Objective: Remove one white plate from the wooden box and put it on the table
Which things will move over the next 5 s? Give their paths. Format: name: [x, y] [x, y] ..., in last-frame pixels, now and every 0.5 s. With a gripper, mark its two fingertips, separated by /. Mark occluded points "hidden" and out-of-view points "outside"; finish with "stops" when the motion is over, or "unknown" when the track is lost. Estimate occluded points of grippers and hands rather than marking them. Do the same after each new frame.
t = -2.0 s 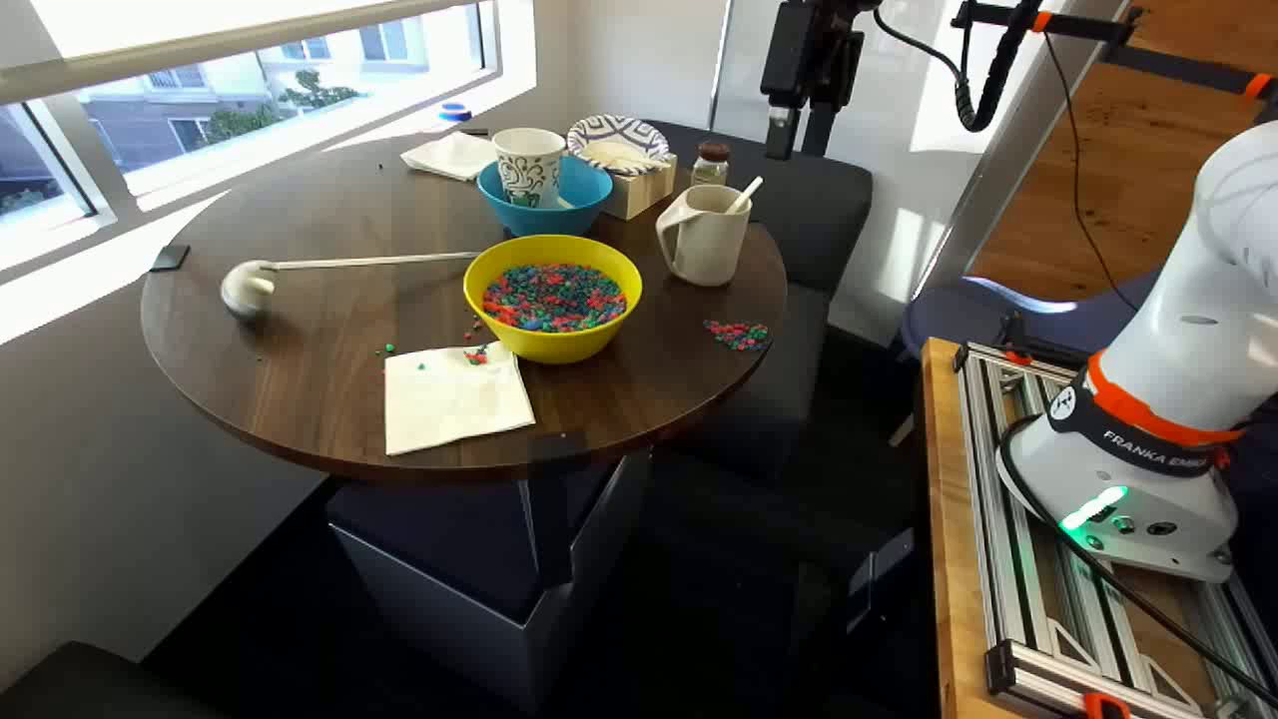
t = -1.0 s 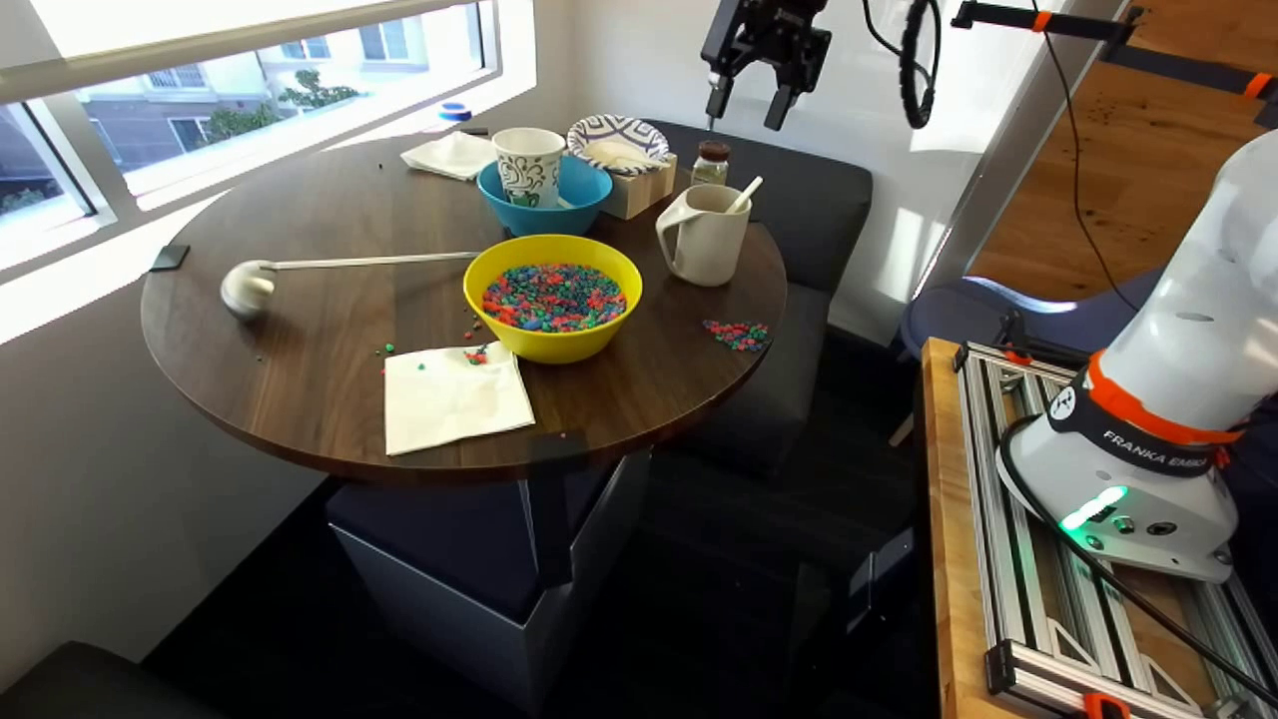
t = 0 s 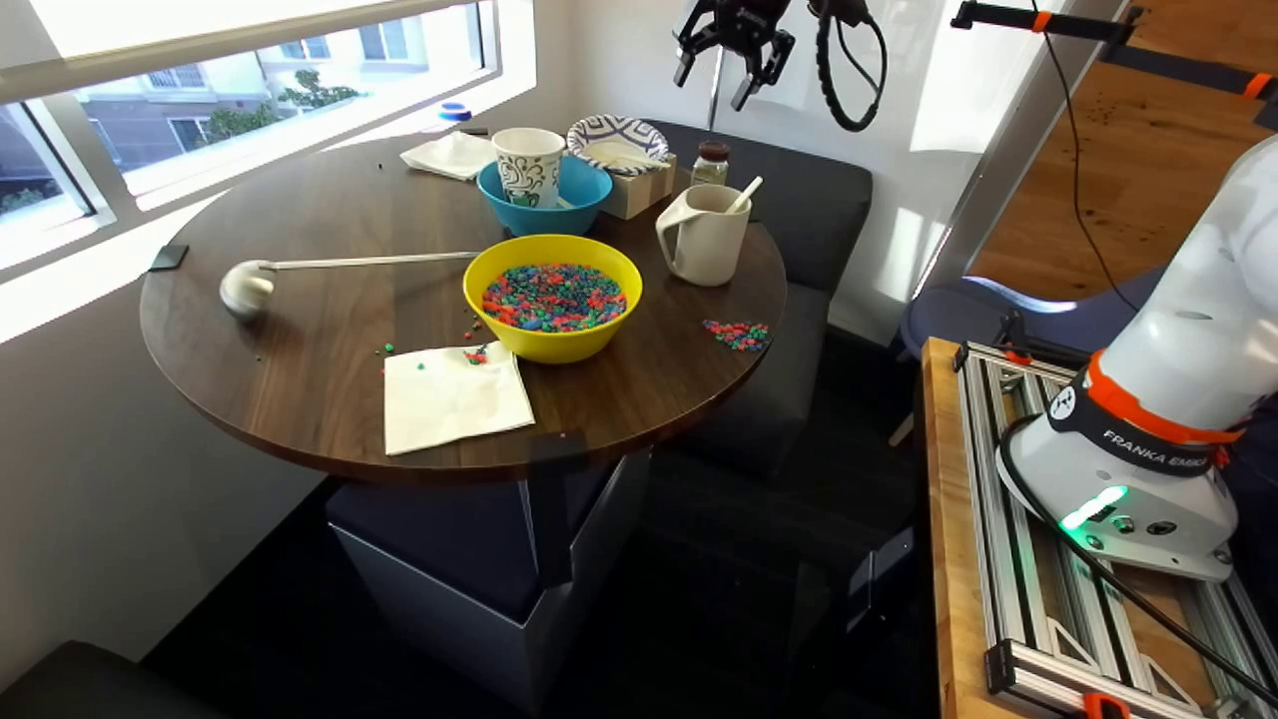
white patterned paper plate: [617, 144] [617, 144] [617, 144] [617, 144] [617, 144] [617, 144] [616, 144] [607, 141] [590, 132] [594, 127] [614, 130]
white patterned paper plate: [617, 148] [617, 148] [617, 148] [617, 148] [617, 148] [617, 148] [616, 148] [606, 145] [588, 137] [592, 132] [612, 145]
gripper: [732, 108]/[679, 88] [690, 114]/[640, 89] [672, 129]/[627, 97] [675, 142]/[634, 109] [674, 144]/[633, 112] [672, 142]/[632, 109] [665, 138]/[626, 106] [654, 149]/[624, 126] [637, 155]/[629, 150] [632, 145]/[628, 143] [670, 138]/[665, 136]

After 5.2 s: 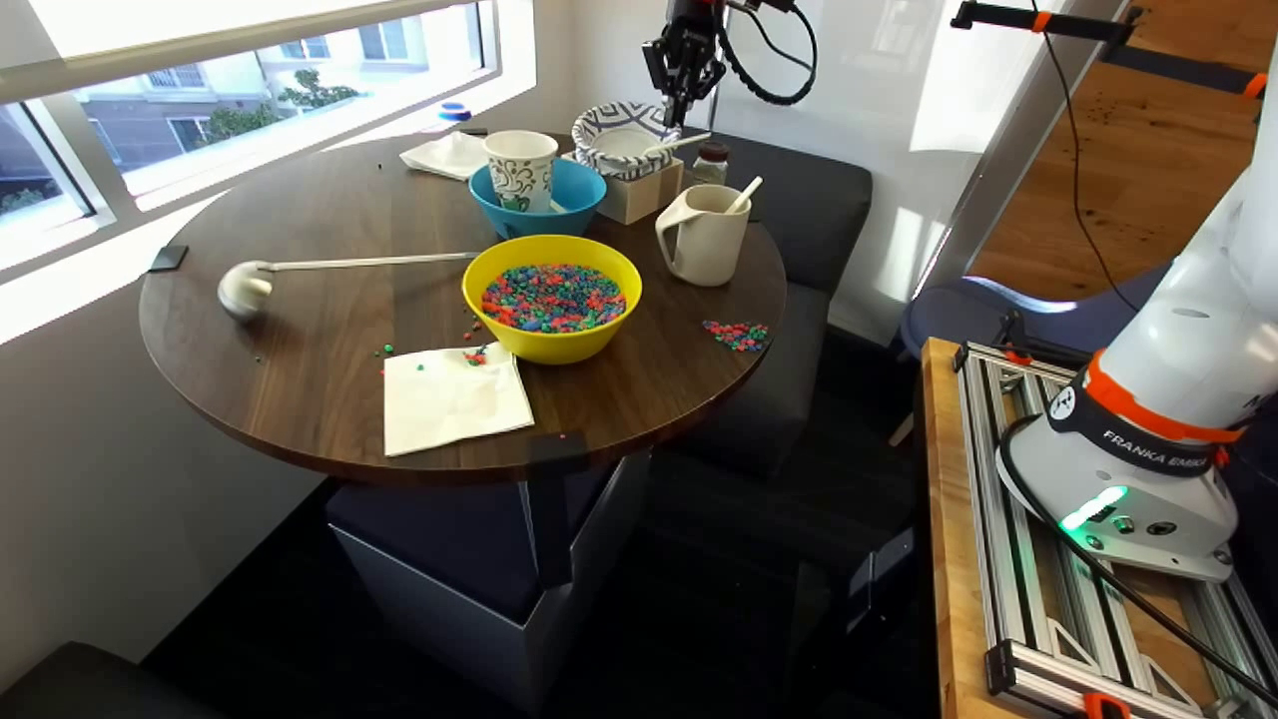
white patterned paper plate: [625, 132] [608, 129] [602, 123] [601, 88] hidden hidden hidden hidden hidden hidden hidden
white patterned paper plate: [623, 154] [612, 156] [610, 145] [623, 125] [620, 137] [618, 150] stops
white plastic utensil: [665, 148] [623, 132] [605, 122] [595, 86] hidden hidden hidden hidden hidden hidden hidden
blue bowl: [537, 200] [518, 204] stops
patterned paper cup: [521, 174] [500, 178] stops
metal ladle: [310, 278] [302, 292] [321, 337] stops
gripper: [677, 130]/[672, 129] [662, 117]/[656, 116] [658, 112]/[651, 111] [655, 70]/[648, 68] [640, 40]/[633, 37] [599, 5]/[592, 0] outside outside outside [377, 91]/[363, 88] [355, 94]/[340, 90]

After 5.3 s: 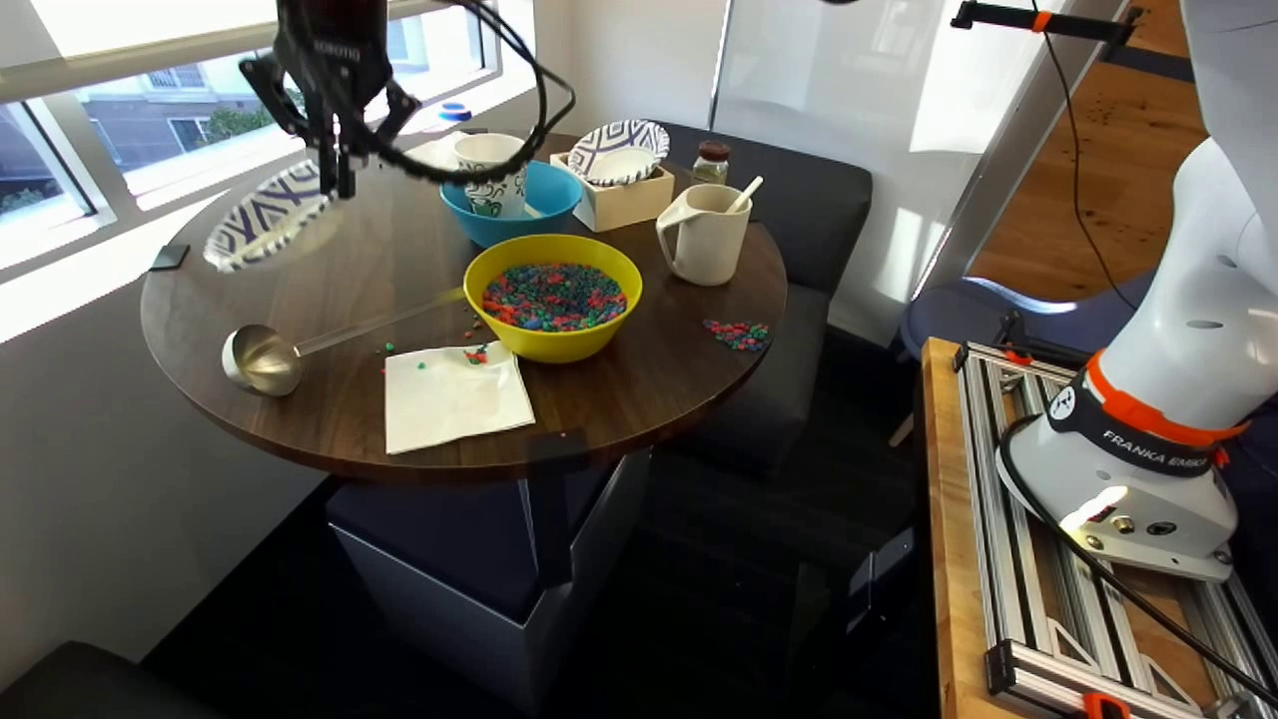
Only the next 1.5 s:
white patterned paper plate: [276, 220] [300, 229] [324, 238] [343, 246]
white plastic utensil: [266, 232] [280, 240] [294, 247] [306, 254]
gripper: [349, 197]/[337, 195] [370, 243]/[362, 241] [407, 239]/[375, 231] [424, 92]/[344, 63]

